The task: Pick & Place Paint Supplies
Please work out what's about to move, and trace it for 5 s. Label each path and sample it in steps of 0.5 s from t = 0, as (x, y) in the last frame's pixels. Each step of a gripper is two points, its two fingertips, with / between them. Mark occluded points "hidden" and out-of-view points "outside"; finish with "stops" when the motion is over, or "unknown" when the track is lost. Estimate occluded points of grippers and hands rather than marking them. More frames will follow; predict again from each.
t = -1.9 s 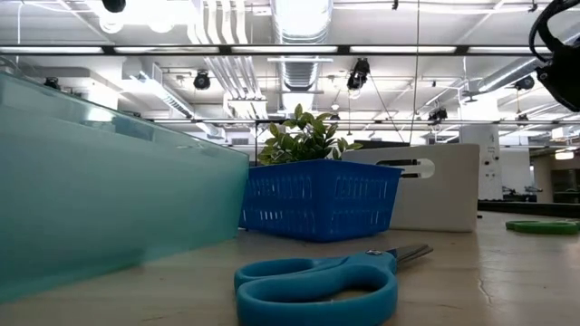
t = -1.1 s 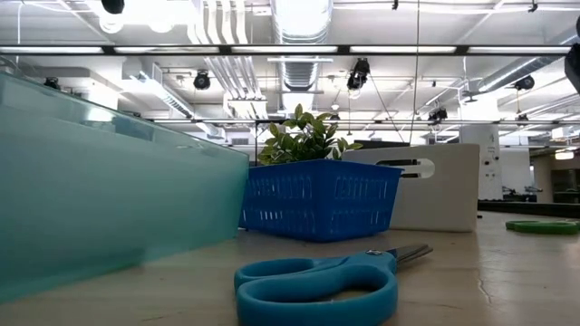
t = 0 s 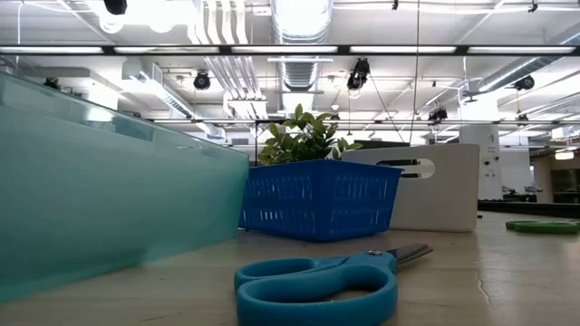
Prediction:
robot's right gripper: outside outside outside (201, 7)/(201, 7) outside outside outside/(94, 2) outside/(156, 34) (267, 33)/(273, 46) (373, 73)/(382, 81) (398, 142)/(413, 150)

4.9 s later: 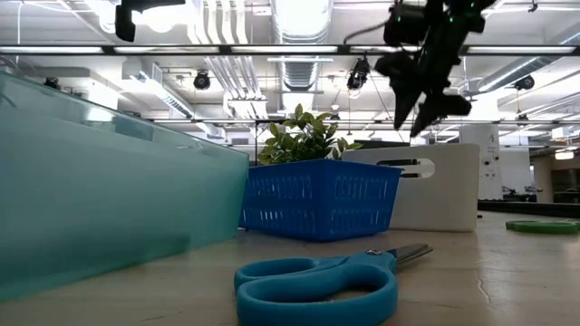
robot's right gripper: (395, 132)/(410, 140) (423, 171)/(441, 176) (471, 187)/(491, 192) (475, 192)/(486, 196) (472, 201)/(484, 205) (470, 198)/(482, 205) (480, 213)/(485, 216) (485, 221)/(489, 222) (481, 218)/(485, 219) (486, 225)/(490, 227) (490, 224)/(490, 225)

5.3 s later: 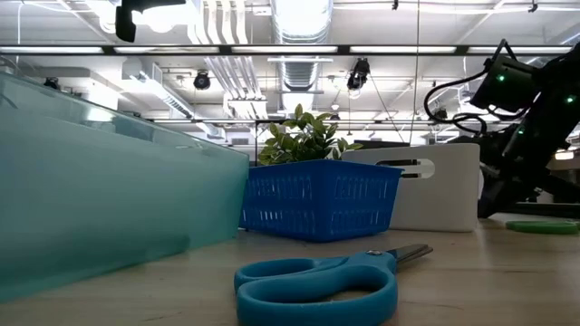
robot's left gripper: outside outside outside outside outside (192, 5)/outside (198, 7)/outside stops
robot's right gripper: (484, 218)/(484, 218) (485, 211)/(485, 211) (464, 171)/(464, 171) (458, 154)/(458, 154) (440, 145)/(441, 145) (409, 154)/(419, 161) (391, 182)/(402, 188) (387, 186)/(397, 190) (388, 193)/(399, 197) (384, 194)/(396, 198) (380, 202)/(393, 206)

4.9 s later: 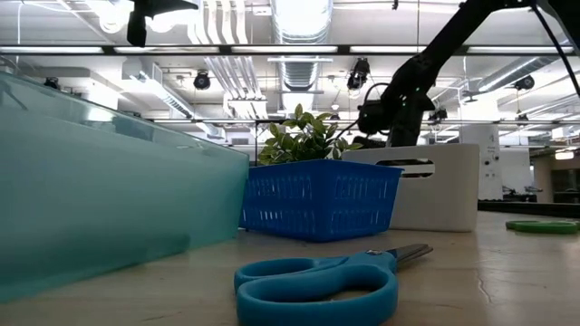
robot's right gripper: (380, 199)/(393, 202) (377, 211)/(390, 214) (377, 209)/(390, 213) (392, 213)/(393, 214) (399, 196)/(399, 196) (386, 194)/(386, 194) (387, 192)/(399, 195) (388, 203)/(403, 205) (386, 210)/(401, 213) (399, 222)/(406, 222) (407, 210)/(408, 210)

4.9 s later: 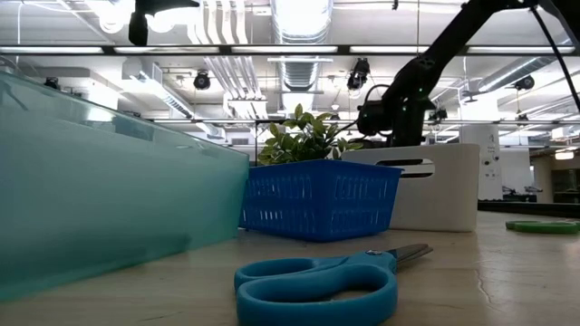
robot's left gripper: (201, 2)/outside (201, 2)/outside (201, 2)/outside (201, 1)/outside (201, 1)/outside (201, 2)/outside (201, 2)/outside (201, 1)/outside outside outside outside
robot's right gripper: (405, 218)/(405, 218) (401, 199)/(401, 199) (394, 200)/(398, 201) (391, 195)/(399, 197) (386, 199)/(391, 200) (381, 206)/(386, 207) (392, 223)/(395, 222) (401, 195)/(401, 195) (365, 76)/(365, 76) outside outside

